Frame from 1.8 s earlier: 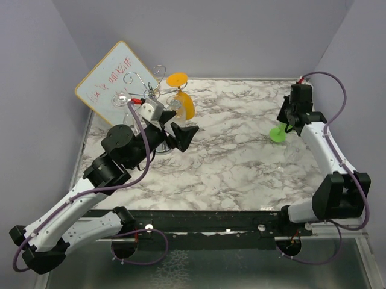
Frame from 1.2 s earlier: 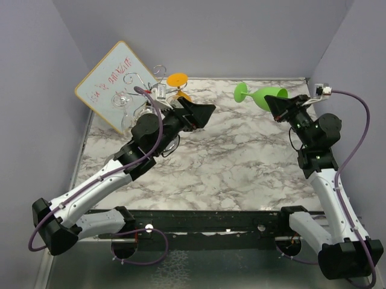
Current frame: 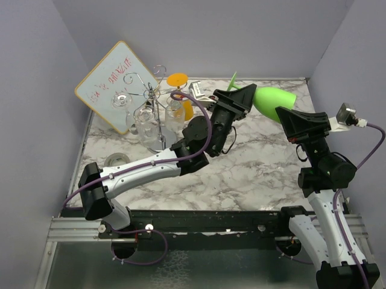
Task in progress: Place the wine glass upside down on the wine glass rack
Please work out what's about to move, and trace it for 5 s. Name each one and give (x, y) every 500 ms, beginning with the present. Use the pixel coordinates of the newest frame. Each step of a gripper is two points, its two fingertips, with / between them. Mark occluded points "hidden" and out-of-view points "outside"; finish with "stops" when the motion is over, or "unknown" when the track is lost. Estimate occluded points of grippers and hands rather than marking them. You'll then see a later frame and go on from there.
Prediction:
green wine glass: (265, 98) (255, 96) (241, 96) (242, 108) (242, 113) (244, 114) (247, 112) (248, 110) (247, 113) (247, 108) (249, 81)
robot's left gripper: (249, 87)/(253, 84) (245, 76)/(245, 76) (242, 86)/(242, 86) (246, 107)/(246, 107) (248, 112)/(248, 112) (251, 112)/(251, 112) (246, 106)/(254, 121) (234, 111)/(250, 126) (237, 108)/(244, 111) (244, 116)/(244, 116) (245, 83)/(245, 83)
robot's right gripper: (278, 105)/(278, 105) (272, 112)/(274, 104) (270, 105)/(279, 102) (271, 111)/(276, 100) (259, 106)/(261, 103) (256, 108)/(258, 106) (254, 108)/(254, 108) (254, 106)/(254, 106) (256, 110)/(256, 110) (254, 113)/(255, 113) (260, 110)/(264, 105)

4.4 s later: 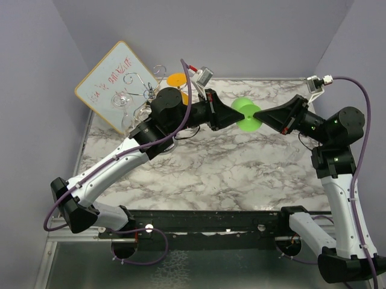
green wine glass: (247, 114) (249, 88) (215, 49) (164, 48) (145, 63) (145, 71) (147, 75) (153, 81) (158, 79) (160, 79) (162, 77)
robot's left gripper: (244, 116)/(244, 116) (248, 97)/(248, 97) (218, 45)/(218, 45) (148, 33)/(148, 33) (138, 56)/(138, 56) (141, 61)/(141, 61) (142, 64)/(142, 64) (147, 68)/(147, 68) (151, 66)/(151, 66) (153, 64)/(153, 64) (155, 61)/(155, 61)
robot's right gripper: (255, 112)/(255, 112) (258, 112)/(261, 107) (259, 112)/(263, 108) (256, 113)/(260, 111) (255, 113)/(259, 112) (254, 116)/(258, 114) (255, 116)/(259, 113) stops

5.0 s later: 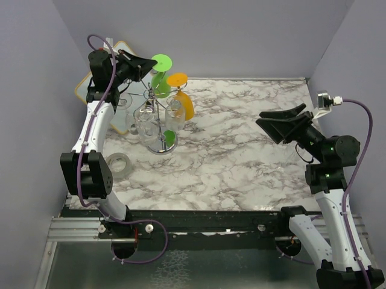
clear wine glass: (291, 157) (291, 157) (291, 157) (291, 157) (291, 157) (291, 157) (291, 157) (291, 155) (282, 136) (274, 116) (268, 103)
robot's left gripper: (155, 61)/(155, 61) (152, 57)/(152, 57) (149, 63)/(149, 62) (142, 67)/(147, 61) (128, 71)/(138, 64) (135, 85)/(151, 87) (170, 108)/(181, 122) (171, 109)/(182, 121) (179, 112)/(188, 120) (206, 111)/(217, 116) (226, 110)/(237, 105)
robot's right gripper: (258, 118)/(261, 112) (258, 118)/(261, 112) (258, 118)/(261, 112) (256, 116)/(259, 113) (253, 115)/(257, 114) (270, 110)/(284, 115) (289, 131)/(302, 139) (286, 142)/(295, 147) (287, 143)/(287, 143) (281, 119)/(281, 119) (290, 114)/(290, 114)

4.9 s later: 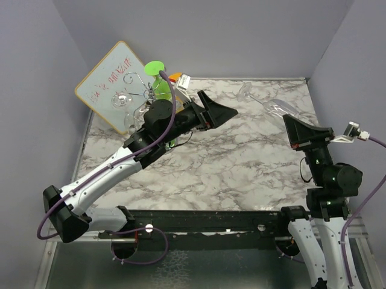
clear wine glass: (268, 103) (268, 104) (267, 103) (266, 102) (266, 100) (266, 99) (262, 95) (252, 98) (246, 106) (246, 113) (246, 113)
robot's left gripper: (223, 113)/(236, 110) (235, 108)/(246, 101) (240, 97)/(247, 90) (244, 91)/(249, 83) (246, 89)/(252, 78) (252, 85)/(252, 84) (252, 77)/(252, 77) (250, 80)/(250, 80) (251, 101)/(251, 101) (254, 111)/(254, 111) (254, 108)/(256, 113)
robot's right gripper: (287, 113)/(287, 113) (288, 117)/(288, 116) (282, 120)/(282, 119) (282, 119)/(282, 119) (282, 115)/(282, 115) (282, 116)/(282, 116) (276, 123)/(279, 116) (272, 129)/(284, 118) (269, 117)/(273, 106) (262, 101)/(259, 105) (261, 105)/(260, 106)

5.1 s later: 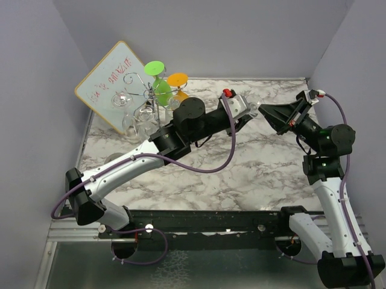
clear wine glass: (246, 113) (245, 111) (243, 109) (239, 99) (233, 84) (192, 49) (134, 33) (125, 52) (116, 70) (115, 81) (121, 87)
robot's left gripper: (253, 108)/(256, 114) (240, 106)/(246, 115) (243, 109)/(245, 113) (246, 111)/(246, 111) (236, 86)/(236, 86) (196, 44)/(196, 44) (136, 25)/(136, 25) (99, 53)/(99, 53) (109, 73)/(109, 73) (114, 74)/(114, 74) (120, 83)/(120, 83)
robot's right gripper: (261, 105)/(260, 105) (260, 102)/(260, 103) (259, 102)/(259, 102) (260, 101)/(258, 103) (263, 95)/(253, 106) (262, 98)/(254, 108) (259, 101)/(253, 110) (256, 103)/(251, 112) (252, 109)/(249, 119) stops

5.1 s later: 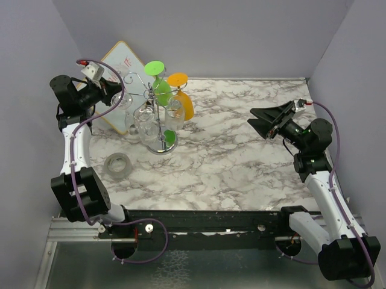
clear wine glass: (122, 89) (126, 93) (131, 94) (133, 93) (130, 94) (134, 94) (136, 91) (135, 93) (133, 96) (130, 94) (128, 95)
robot's left gripper: (122, 84)/(122, 84) (127, 88)/(127, 88) (134, 90)/(134, 90) (136, 87)/(136, 87) (133, 91)/(133, 91) (137, 93)/(137, 93) (140, 89)/(140, 89) (138, 92)/(138, 92) (136, 91)/(136, 91) (132, 87)/(132, 87) (129, 89)/(129, 89)
robot's right gripper: (252, 109)/(249, 119) (253, 109)/(251, 118) (254, 110)/(251, 119) (255, 108)/(253, 117) (253, 102)/(254, 110) (236, 108)/(239, 115) (236, 107)/(239, 114) (231, 108)/(235, 113) (222, 111)/(227, 116) stops

